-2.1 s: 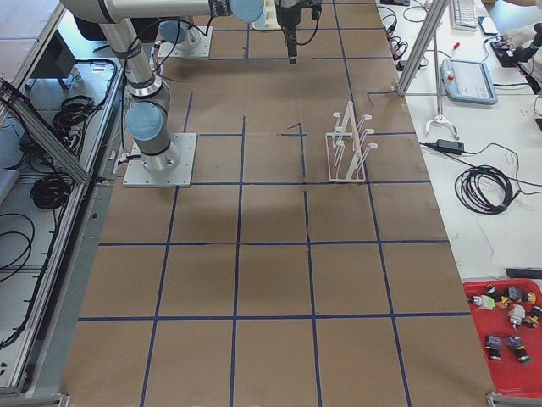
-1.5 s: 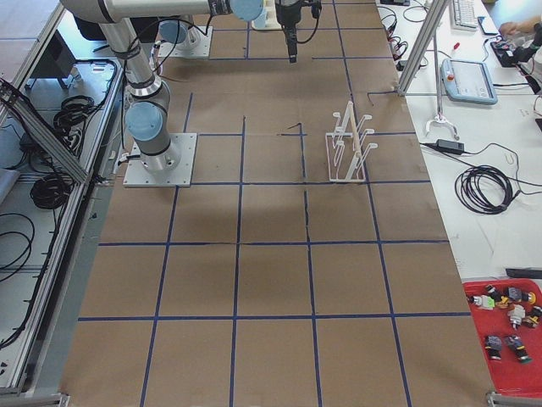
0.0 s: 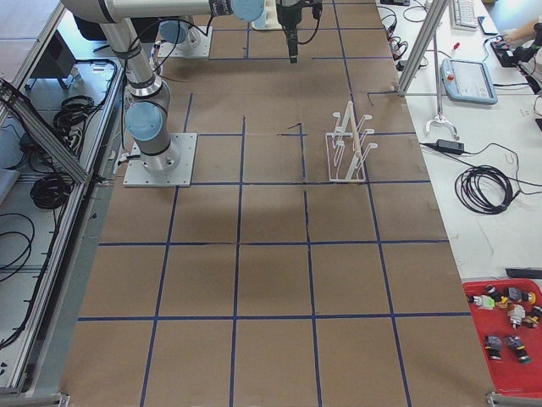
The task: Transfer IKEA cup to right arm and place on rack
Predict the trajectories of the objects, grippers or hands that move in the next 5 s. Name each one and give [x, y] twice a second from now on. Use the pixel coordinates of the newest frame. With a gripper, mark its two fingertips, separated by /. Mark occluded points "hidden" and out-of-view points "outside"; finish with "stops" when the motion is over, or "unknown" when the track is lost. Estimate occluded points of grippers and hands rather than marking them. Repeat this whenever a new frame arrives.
robot's left gripper: outside outside outside outside outside/[287, 1] [289, 12]/[289, 20] [289, 16]/[289, 24] [289, 18]/[289, 23] [289, 19]/[289, 20] [289, 6]/[289, 6] outside
robot's right gripper: [292, 46]/[294, 62] [292, 46]/[294, 63] [292, 46]/[294, 63] [292, 47]/[293, 63] [292, 47]/[293, 64] [293, 48]/[295, 64] [306, 46]/[309, 65] [322, 30]/[324, 51] [333, 18]/[328, 43] [332, 5]/[323, 33] [326, 4]/[318, 31]

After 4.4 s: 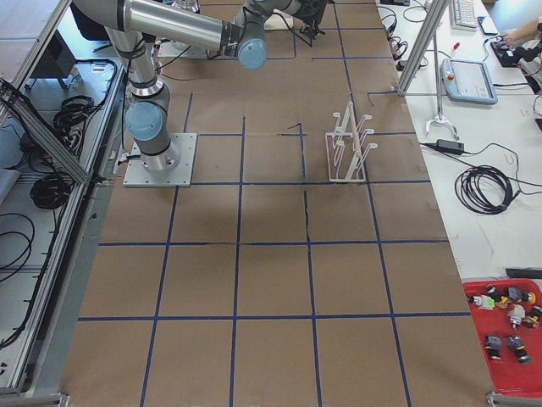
white cup: hidden hidden hidden hidden [340, 3] [329, 19] [325, 23] stops
robot's left gripper: [288, 8]/[288, 8] outside outside outside [332, 1]/[331, 1] [322, 18]/[322, 18] [318, 24]/[317, 24] stops
robot's right gripper: [333, 6]/[324, 33] [327, 4]/[319, 31] [323, 2]/[315, 28] outside/[309, 21] outside/[307, 22] [316, 17]/[306, 40] [317, 34]/[303, 54] [322, 29]/[308, 48] [330, 28]/[315, 47] [333, 27]/[318, 45] [337, 25]/[321, 42]

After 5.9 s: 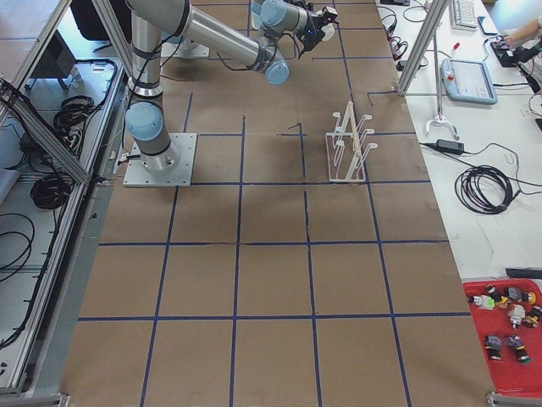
white cup: [325, 26] [326, 26] [326, 26] [330, 30] [343, 43] [356, 57] [376, 64] [390, 73] [382, 88] [375, 102] [371, 108]
robot's left gripper: [315, 27]/[314, 27] [318, 26]/[313, 27] [322, 22]/[308, 25] [327, 11]/[313, 14] [339, 0]/[331, 4] outside outside outside outside/[281, 1] outside/[266, 0] outside
robot's right gripper: [337, 26]/[325, 38] [336, 26]/[325, 38] [335, 27]/[325, 37] [338, 28]/[328, 38] [349, 39]/[339, 51] [364, 50]/[359, 66] [384, 62]/[384, 78] [403, 70]/[405, 83] [391, 91]/[392, 103] [386, 99]/[387, 111] [383, 103]/[384, 115]

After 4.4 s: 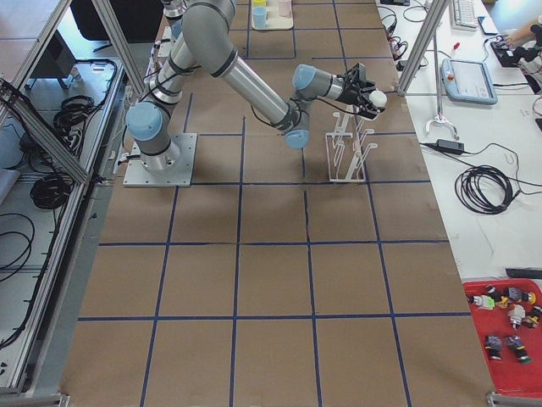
white cup: [375, 102] [372, 107] [368, 119] [366, 124] stops
robot's left gripper: outside/[268, 0] outside outside/[260, 7] [259, 8]/[259, 17] [259, 15]/[260, 24] [259, 18]/[260, 26] [262, 19]/[262, 21] [266, 8]/[266, 9] outside outside outside
robot's right gripper: [386, 98]/[387, 111] [384, 102]/[384, 115] [381, 104]/[382, 120] [380, 100]/[381, 119] [382, 84]/[384, 104] [380, 54]/[384, 73] [374, 20]/[378, 43] [370, 4]/[374, 30] outside/[369, 25] outside/[350, 26] [331, 14]/[320, 38]

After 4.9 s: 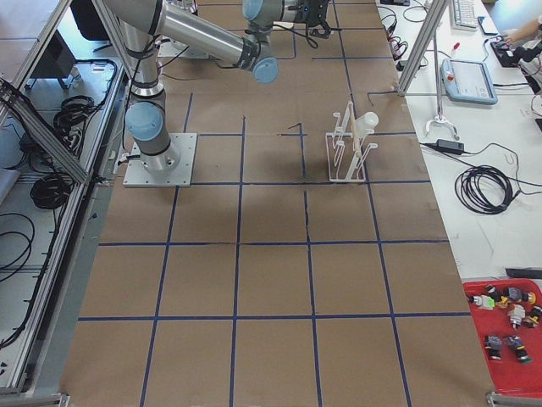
light blue cup: hidden [358, 0] [345, 8] [328, 17] [322, 22] stops
robot's left gripper: outside outside [333, 14]/[332, 14] [319, 22]/[319, 22] [313, 25]/[313, 26] [313, 26]/[312, 26] [313, 26]/[312, 26] [313, 26]/[312, 26] [313, 26]/[312, 26] [313, 25]/[312, 26] [317, 24]/[313, 25]
robot's right gripper: [336, 10]/[327, 36] [323, 21]/[310, 42] [321, 32]/[306, 50] [318, 31]/[303, 48] [320, 22]/[304, 38] [323, 20]/[308, 35] [329, 18]/[313, 34] stops

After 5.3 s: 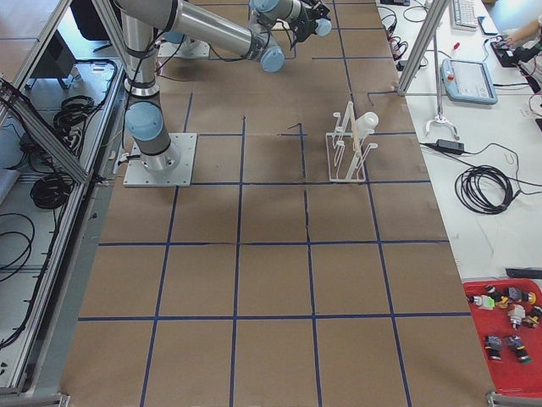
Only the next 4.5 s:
light blue cup: [321, 25] [332, 32] [343, 38] [357, 52] [374, 84] [392, 115] [389, 124] [386, 132] [379, 141] [372, 150]
robot's left gripper: [320, 21]/[309, 24] [324, 10]/[310, 14] [333, 3]/[324, 7] outside/[336, 3] outside outside outside stops
robot's right gripper: [330, 22]/[318, 34] [332, 20]/[320, 33] [349, 26]/[339, 42] [366, 47]/[360, 66] [382, 79]/[381, 96] [399, 114]/[402, 129] [394, 126]/[398, 140] [391, 125]/[394, 140] [386, 129]/[389, 143] [382, 129]/[386, 146]

